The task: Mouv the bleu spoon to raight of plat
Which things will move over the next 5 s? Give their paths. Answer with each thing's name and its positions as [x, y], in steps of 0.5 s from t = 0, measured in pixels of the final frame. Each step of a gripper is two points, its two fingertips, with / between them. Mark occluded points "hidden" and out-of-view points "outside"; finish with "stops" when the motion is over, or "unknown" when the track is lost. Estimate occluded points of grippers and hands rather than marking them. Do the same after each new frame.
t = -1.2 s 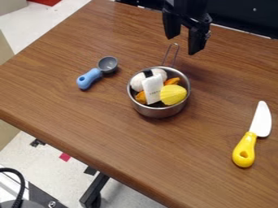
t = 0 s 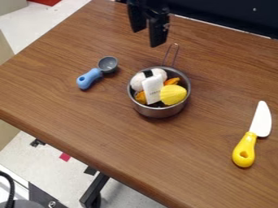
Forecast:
blue-handled measuring spoon: [98, 73] [98, 73] [98, 73] [98, 73] [98, 73] [98, 71] [100, 62] [125, 54] [167, 47] [204, 45] [222, 62]
black robot gripper: [139, 31]/[158, 45] [101, 32]/[117, 46] [77, 48]/[91, 61] [80, 66]/[92, 80] [83, 79]/[95, 94] [88, 78]/[99, 89] [88, 68]/[99, 77] [114, 61]/[126, 68] [156, 56]/[171, 63] [194, 56]/[211, 62] [211, 73]/[228, 78]

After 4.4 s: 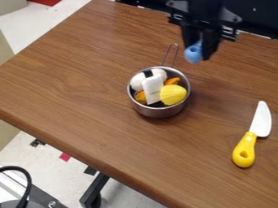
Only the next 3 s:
blue-handled measuring spoon: [200, 42] [219, 58] [229, 71] [227, 77] stops
black robot gripper: [190, 53]/[208, 59] [208, 69]/[225, 74] [218, 81]/[234, 86] [214, 85]/[233, 91] [205, 76]/[237, 85] [203, 64]/[237, 74] [173, 42]/[205, 49]

